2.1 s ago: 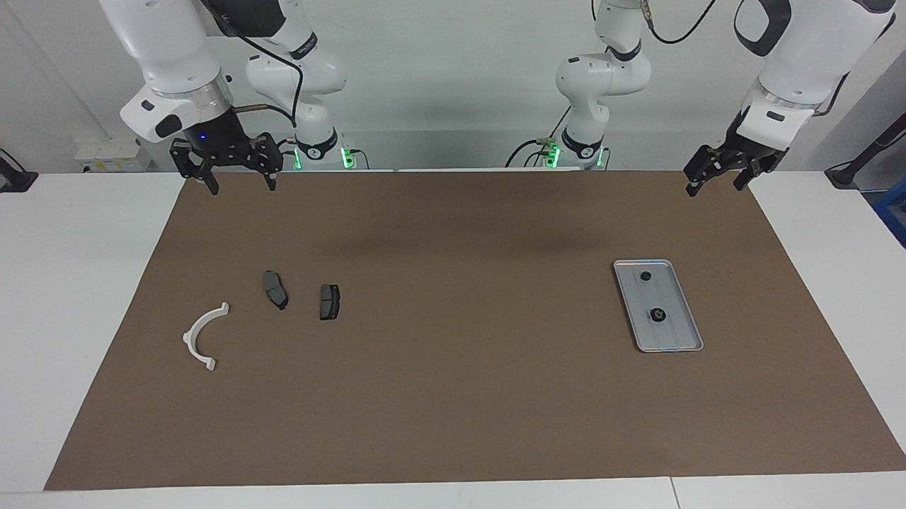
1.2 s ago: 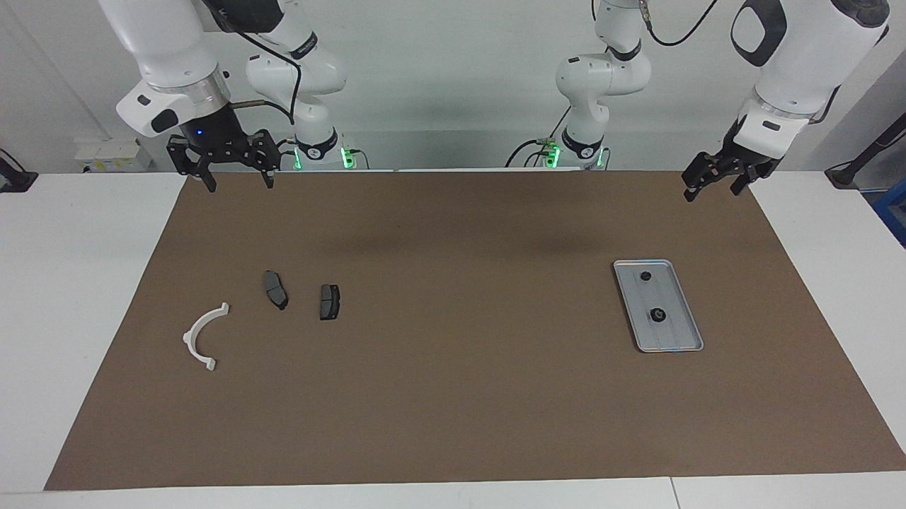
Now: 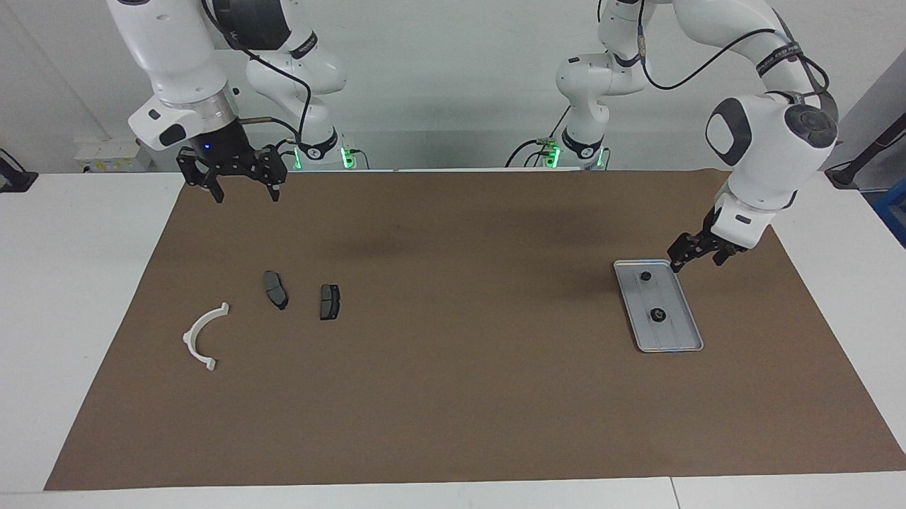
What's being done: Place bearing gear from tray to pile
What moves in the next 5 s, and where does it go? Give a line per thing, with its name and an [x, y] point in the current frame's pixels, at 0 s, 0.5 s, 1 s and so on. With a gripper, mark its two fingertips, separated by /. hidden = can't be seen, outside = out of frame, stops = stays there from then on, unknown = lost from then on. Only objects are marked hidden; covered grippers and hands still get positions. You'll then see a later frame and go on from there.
larger black bearing gear: [658, 314] [658, 314] [658, 314] [658, 314] [658, 314] [657, 314] [621, 313] [516, 294] [483, 287] stops
robot's left gripper: [677, 269]/[717, 262] [665, 294]/[695, 287] [656, 314]/[682, 307] [659, 318]/[679, 311] [653, 323]/[674, 316] [656, 322]/[668, 318] [628, 319]/[639, 313] [517, 300]/[526, 292] [482, 296]/[491, 289] [489, 293]/[511, 274] [596, 271]/[628, 257]
robot's right gripper: [222, 199]/[274, 198] [273, 228]/[320, 226] [296, 260]/[340, 258] [301, 261]/[344, 260] [301, 262]/[344, 260] [301, 262]/[344, 260] [306, 261]/[350, 259] [296, 263]/[340, 262] [289, 264]/[333, 262] [289, 262]/[334, 261] [328, 251]/[371, 254]

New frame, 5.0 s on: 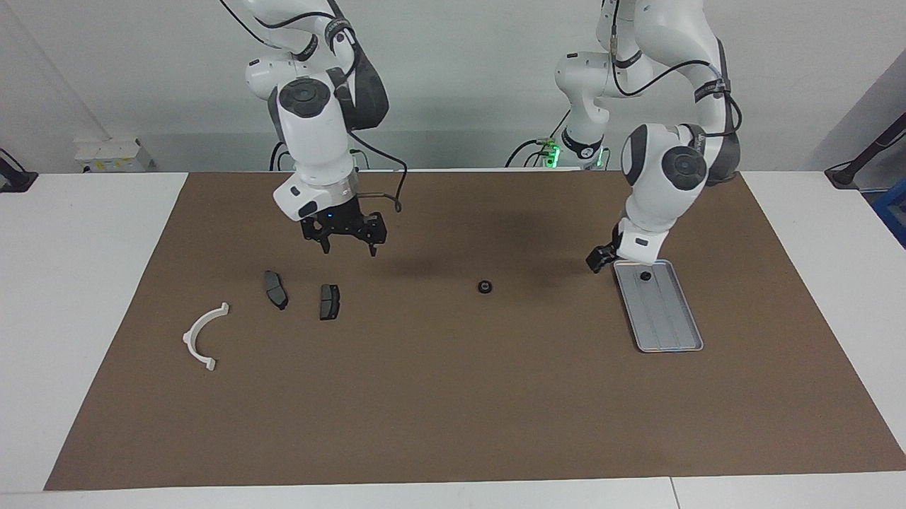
larger black bearing gear: [484, 287] [484, 287] [484, 287] [484, 287] [484, 287] [484, 287] [484, 287] [484, 287] [483, 286] [470, 287] [391, 295]
smaller black bearing gear: [646, 276] [646, 276] [646, 276] [646, 276] [646, 276] [646, 276] [647, 274] [655, 267] [651, 262] [638, 261] [592, 261]
robot's left gripper: [596, 271]/[629, 257] [639, 279]/[668, 273] [636, 277]/[660, 273] [635, 276]/[656, 273] [636, 277]/[653, 273] [636, 277]/[652, 274] [643, 277]/[651, 275] [655, 265]/[664, 263] [647, 264]/[655, 261] [639, 262]/[647, 259] [603, 262]/[611, 258]
robot's right gripper: [329, 251]/[372, 254] [413, 243]/[452, 249] [459, 253]/[495, 262] [464, 280]/[499, 290] [464, 286]/[498, 297] [465, 285]/[500, 297] [468, 284]/[500, 295] [472, 285]/[497, 294] [477, 287]/[489, 291] [476, 287]/[488, 292] [386, 291]/[402, 292]

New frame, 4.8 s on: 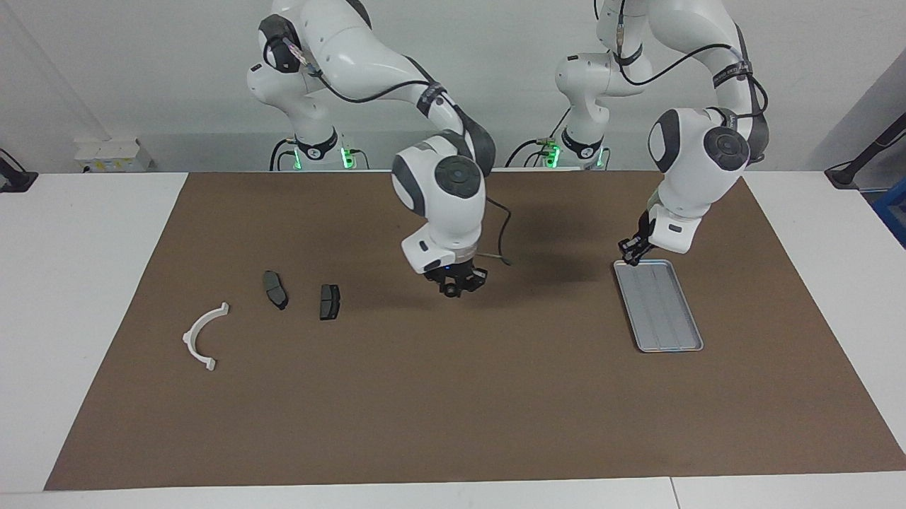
larger black bearing gear: [450, 288] [309, 305] [273, 342] [264, 366] [268, 373] stops
smaller black bearing gear: [630, 260] [539, 262] [489, 282] [471, 291] stops
robot's left gripper: [628, 262]/[636, 258] [537, 263]/[545, 259] [468, 288]/[476, 284] [467, 294]/[474, 289] [465, 295]/[472, 290] [466, 295]/[473, 291] [484, 287]/[510, 267] [638, 245]/[666, 224] [672, 231]/[705, 216] [680, 215]/[718, 203] [678, 215]/[716, 203]
robot's right gripper: [443, 290]/[457, 294] [304, 309]/[322, 306] [261, 346]/[278, 343] [258, 372]/[274, 370] [259, 377]/[278, 373] [257, 358]/[301, 350] [296, 320]/[340, 319] [399, 281]/[439, 291] [457, 278]/[493, 290] [464, 291]/[500, 302] [458, 292]/[493, 303]

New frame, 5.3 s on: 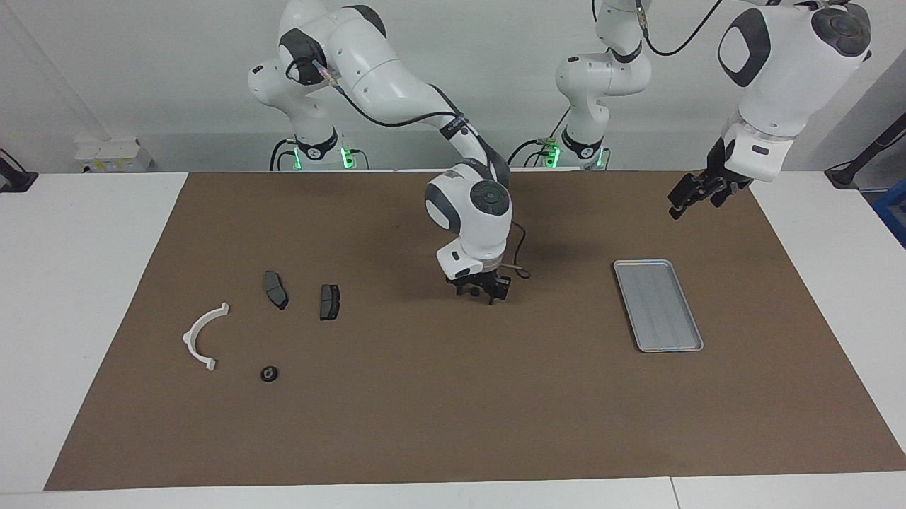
smaller black bearing gear: [474, 291] [474, 293] [473, 296] [448, 301] [370, 330] [310, 356] stops
robot's right gripper: [460, 293]/[490, 303] [470, 299]/[478, 302] [470, 299]/[477, 302] [446, 302]/[453, 304] [362, 334]/[370, 335] [303, 367]/[311, 366] [306, 371]/[316, 369] [288, 371]/[330, 363] [281, 371]/[324, 363] [261, 363]/[306, 356] [217, 244]/[269, 240]

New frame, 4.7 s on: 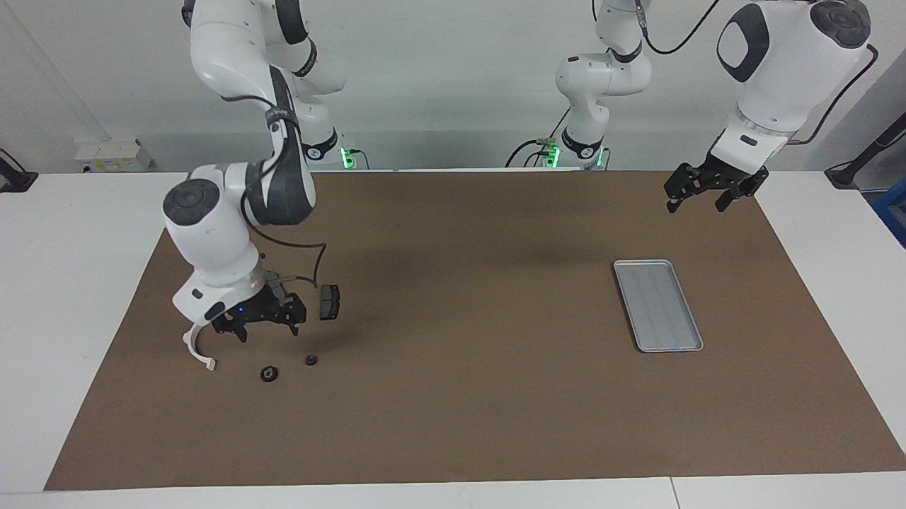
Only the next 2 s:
robot's right gripper: [246, 338]/[294, 332] [212, 210]/[265, 205] [214, 182]/[265, 178] [214, 183]/[266, 180] [210, 190]/[262, 187]

